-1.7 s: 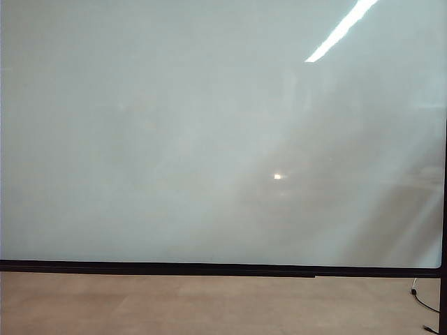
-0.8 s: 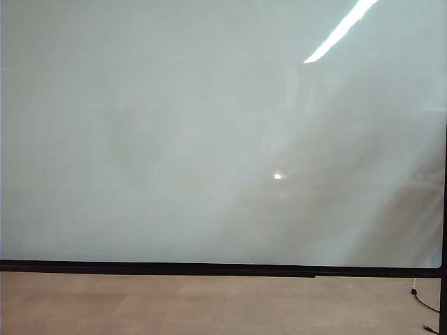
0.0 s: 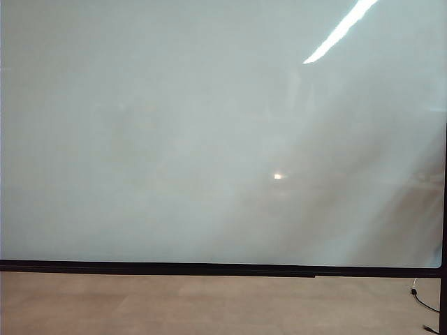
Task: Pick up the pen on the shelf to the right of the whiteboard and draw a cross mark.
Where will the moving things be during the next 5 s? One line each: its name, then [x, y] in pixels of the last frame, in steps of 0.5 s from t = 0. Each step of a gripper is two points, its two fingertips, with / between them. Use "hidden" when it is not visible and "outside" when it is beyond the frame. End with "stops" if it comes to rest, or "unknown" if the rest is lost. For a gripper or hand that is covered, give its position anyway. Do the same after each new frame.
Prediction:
robot's right gripper: outside outside outside outside outside outside outside outside outside outside [443, 83]/[445, 84]

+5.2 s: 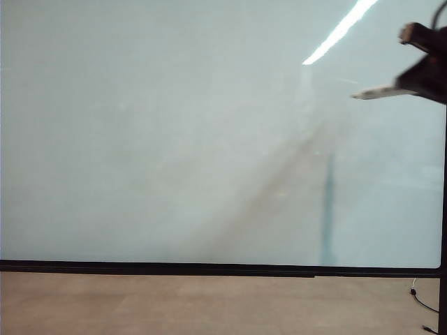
white marker pen: [390, 91] [302, 105] [249, 124] [248, 119] [252, 118] [264, 133] [278, 150] [290, 160] [281, 152] [267, 151] [246, 156]
robot's right gripper: [400, 83]/[402, 84] [310, 96]/[312, 97] [253, 118]/[255, 119] [254, 113]/[256, 114] [259, 112]/[261, 113] [263, 121]/[264, 122] [284, 144]/[286, 145] [298, 155]/[300, 156] [289, 144]/[291, 145] [283, 141]/[285, 142] [256, 147]/[258, 148]

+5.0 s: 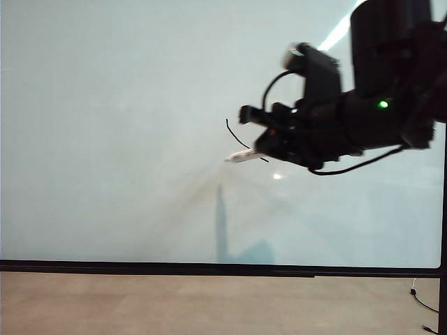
white marker pen: [247, 155] [235, 165] [242, 156] [250, 145] [265, 129] [280, 112] [289, 100] [293, 100] [331, 115] [371, 140] [394, 155]
robot's right gripper: [259, 147]/[261, 147] [241, 159]/[243, 158] [252, 146]/[254, 146] [259, 135]/[261, 135] [273, 113]/[275, 113] [286, 90]/[288, 90] [294, 75]/[296, 74] [294, 75]/[296, 75] [332, 89]/[335, 89] [378, 113]/[381, 113] [399, 132]/[402, 131]

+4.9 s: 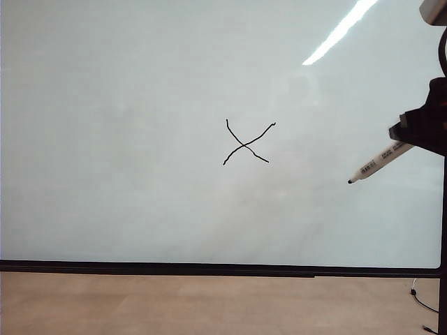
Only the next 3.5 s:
white marker pen: [390, 154] [407, 158] [431, 156] [444, 146] hidden hidden hidden hidden
robot's right gripper: [397, 129]/[399, 129] [408, 132]/[410, 131] outside outside outside outside stops

